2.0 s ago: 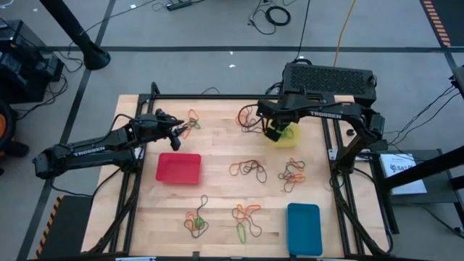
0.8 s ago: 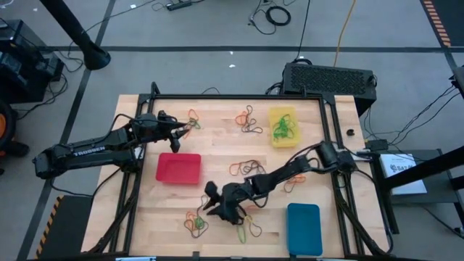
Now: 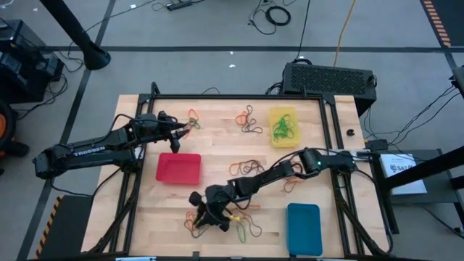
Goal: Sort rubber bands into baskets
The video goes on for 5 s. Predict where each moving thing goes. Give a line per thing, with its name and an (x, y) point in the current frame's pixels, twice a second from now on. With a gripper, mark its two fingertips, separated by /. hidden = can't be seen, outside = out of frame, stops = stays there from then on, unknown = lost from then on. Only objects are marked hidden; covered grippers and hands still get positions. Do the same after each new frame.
orange rubber band: (193, 219) (193, 219) (193, 220) hidden hidden hidden hidden (212, 210) stops
robot's right gripper: (196, 226)/(193, 224) (199, 221)/(197, 219) (199, 220)/(197, 218) (197, 217)/(196, 215) (202, 217)/(201, 216) (209, 205)/(209, 205) (207, 214)/(206, 214) (212, 207)/(208, 202) (216, 208)/(212, 202) (217, 205)/(217, 205) (239, 183)/(239, 183)

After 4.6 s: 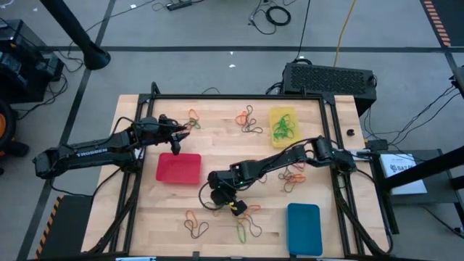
robot's left gripper: (187, 128)/(190, 133) (188, 126)/(190, 132) (186, 118)/(189, 123) (182, 117)/(186, 121) stops
robot's right gripper: (219, 204)/(219, 204) (245, 174)/(245, 174) (277, 120)/(277, 120) (282, 122)/(282, 122) (289, 126)/(290, 122) (243, 109)/(245, 104) (201, 129)/(203, 124) (193, 127)/(196, 123) (197, 128)/(198, 125) (198, 123)/(198, 123) (212, 121)/(212, 121)

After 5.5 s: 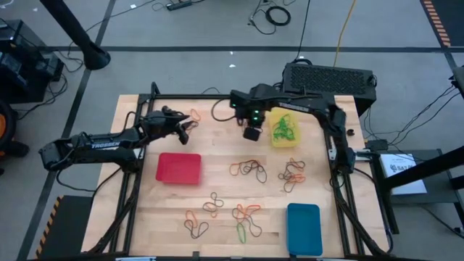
robot's left gripper: (190, 116)/(194, 121) (194, 111)/(197, 116) (196, 113)/(199, 118) (197, 113)/(200, 118) (197, 115)/(200, 120) (198, 116)/(201, 121) (198, 118)/(201, 123) (198, 122)/(201, 127) stops
robot's right gripper: (255, 126)/(255, 126) (278, 126)/(278, 126) (282, 130)/(283, 129) (281, 130)/(284, 127) (257, 159)/(257, 154) (246, 206)/(243, 202) (234, 232)/(230, 228) (237, 231)/(232, 228) (238, 230)/(234, 227) (236, 226)/(236, 225) (244, 213)/(244, 213)

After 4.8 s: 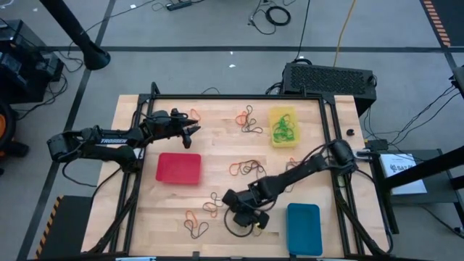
green rubber band: hidden hidden (276, 150) (280, 128) stops
robot's left gripper: (198, 122)/(201, 127) (198, 122)/(201, 127) (198, 120)/(201, 125) (197, 123)/(200, 129) (197, 118)/(200, 123) (197, 119)/(200, 124) (207, 124)/(208, 131) (230, 145)/(230, 152) (235, 157)/(234, 163) stops
robot's right gripper: (238, 219)/(238, 219) (262, 182)/(262, 182) (284, 131)/(284, 131) (286, 112)/(286, 112) (285, 117)/(285, 117) (283, 118)/(284, 114) (273, 128)/(275, 124) (250, 155)/(250, 150) (246, 157)/(246, 151) stops

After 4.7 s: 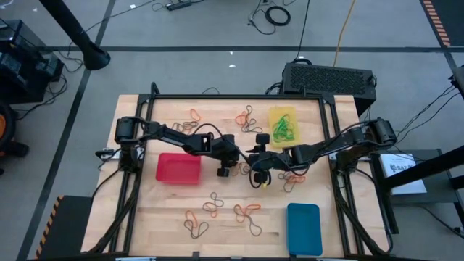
orange rubber band: (239, 168) (237, 168) (236, 168) (235, 169) (234, 168) hidden (180, 167) stops
robot's left gripper: (238, 156)/(237, 163) (236, 159)/(235, 166) (236, 162)/(234, 168) (235, 163)/(234, 169) (233, 162)/(233, 163) (205, 153)/(205, 153) (179, 159)/(179, 160) (182, 153)/(182, 158) (192, 112)/(193, 116) (190, 110)/(192, 113) (196, 117)/(197, 119)

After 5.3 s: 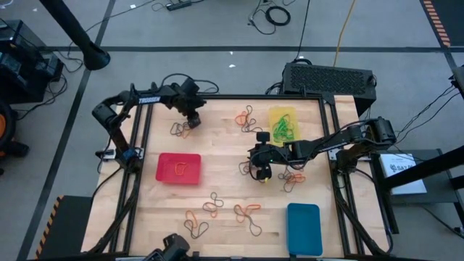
orange rubber band: hidden hidden hidden (197, 123) hidden (181, 166) (181, 167) (181, 167) (181, 167) (181, 167) hidden
robot's left gripper: (196, 115)/(197, 118) (198, 117)/(199, 121) (197, 119)/(198, 120) (198, 121)/(198, 121) (188, 153)/(188, 154) (175, 168)/(175, 169) (178, 163)/(179, 166) (195, 148)/(195, 153) (234, 150)/(233, 154) (242, 178)/(239, 182) (244, 194)/(241, 198)
robot's right gripper: (248, 157)/(248, 151) (248, 157)/(248, 151) (248, 157)/(248, 151) (248, 157)/(248, 151) (247, 156)/(247, 151) (245, 156)/(245, 150) (245, 156)/(245, 151) (245, 155)/(246, 150) (259, 154)/(260, 149) (260, 154)/(261, 149) (254, 159)/(255, 154)

